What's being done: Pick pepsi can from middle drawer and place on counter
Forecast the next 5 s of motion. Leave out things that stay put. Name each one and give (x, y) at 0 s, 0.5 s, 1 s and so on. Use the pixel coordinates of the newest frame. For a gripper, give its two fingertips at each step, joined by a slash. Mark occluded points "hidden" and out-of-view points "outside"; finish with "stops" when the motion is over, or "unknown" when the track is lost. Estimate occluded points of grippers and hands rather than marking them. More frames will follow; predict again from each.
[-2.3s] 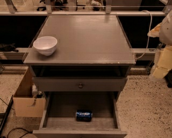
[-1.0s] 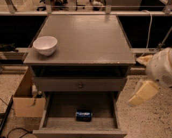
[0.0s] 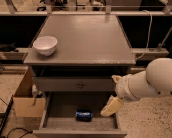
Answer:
robot gripper: (112, 76)/(102, 114) (111, 79)/(100, 114) (114, 80)/(104, 113) (116, 81)/(107, 112) (112, 84)/(103, 115) (103, 94)/(95, 123) (100, 98)/(92, 126) (97, 96)/(90, 124) (95, 97)/(88, 124) (93, 98)/(87, 124) (91, 100)/(86, 125)

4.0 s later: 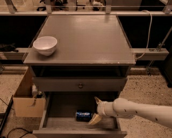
blue pepsi can: (84, 116) (84, 116) (84, 116) (84, 116) (84, 116) (84, 115) (84, 115) (84, 115) (85, 113) (91, 110) (101, 104)
robot gripper: (95, 97)/(88, 124) (93, 98)/(87, 124) (91, 100)/(86, 125) (90, 101)/(84, 126) (88, 104)/(84, 123) (86, 108)/(83, 120) (86, 109)/(83, 119) (86, 109)/(83, 119) (87, 108)/(85, 118) (93, 104)/(91, 115) (102, 98)/(101, 111)

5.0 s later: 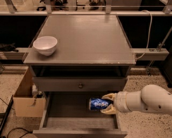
blue pepsi can: (101, 104) (104, 100) (107, 96) (110, 92) (110, 90) (109, 89) (114, 76) (118, 58) (112, 43) (107, 39) (102, 36)
robot gripper: (102, 98)/(101, 111) (105, 93)/(104, 108) (108, 87)/(107, 104) (111, 82)/(110, 101) (112, 81)/(110, 100) (111, 80)/(109, 99) (115, 67)/(114, 85) (120, 49)/(119, 65) (114, 33)/(112, 50) (109, 30)/(107, 46) (104, 26)/(103, 42)

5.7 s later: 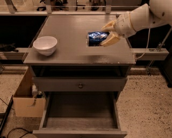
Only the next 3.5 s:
blue pepsi can: (98, 39) (96, 40) (95, 41) (94, 42) (95, 44) (96, 46) (96, 46) (96, 47)
robot gripper: (101, 29)/(100, 44) (99, 31)/(97, 45) (97, 32)/(96, 46) (97, 34)/(96, 47) (97, 36)/(96, 49) (98, 38)/(97, 50) (98, 39)/(97, 51) (98, 36)/(97, 52)

